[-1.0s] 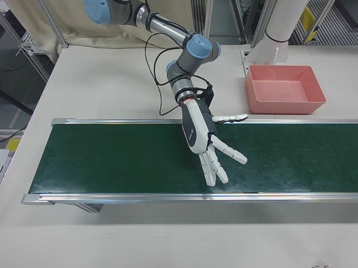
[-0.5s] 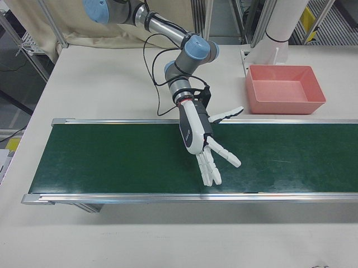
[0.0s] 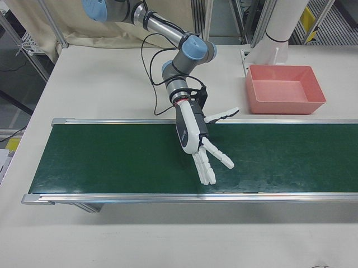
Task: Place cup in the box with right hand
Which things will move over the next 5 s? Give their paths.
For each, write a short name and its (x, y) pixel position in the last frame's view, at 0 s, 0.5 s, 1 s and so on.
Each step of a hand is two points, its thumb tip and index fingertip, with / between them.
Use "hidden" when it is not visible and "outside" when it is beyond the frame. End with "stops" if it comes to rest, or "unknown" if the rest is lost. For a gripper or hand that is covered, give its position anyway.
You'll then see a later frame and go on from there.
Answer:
blue plastic cup: hidden hidden hidden hidden (321, 143) (284, 143) (247, 142) (222, 138) (214, 128) (247, 100) (275, 77)
white robot hand: (238, 109)/(233, 167) (236, 111)/(231, 167) (234, 112)/(229, 168) (234, 112)/(229, 168) (234, 112)/(228, 168) (233, 113)/(226, 169) (231, 113)/(223, 170) (227, 119)/(220, 162) (231, 117)/(226, 147) (260, 88)/(263, 117) (286, 64)/(295, 90)

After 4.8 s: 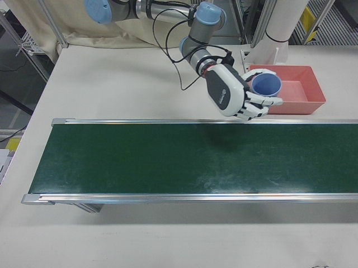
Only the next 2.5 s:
blue plastic cup: (263, 87) (287, 68) (291, 74) (285, 92) (290, 96) (295, 101)
white robot hand: (275, 74)/(282, 102) (296, 55)/(308, 79) (304, 42)/(321, 70) (288, 46)/(302, 85) (259, 61)/(266, 110) (231, 75)/(230, 135)

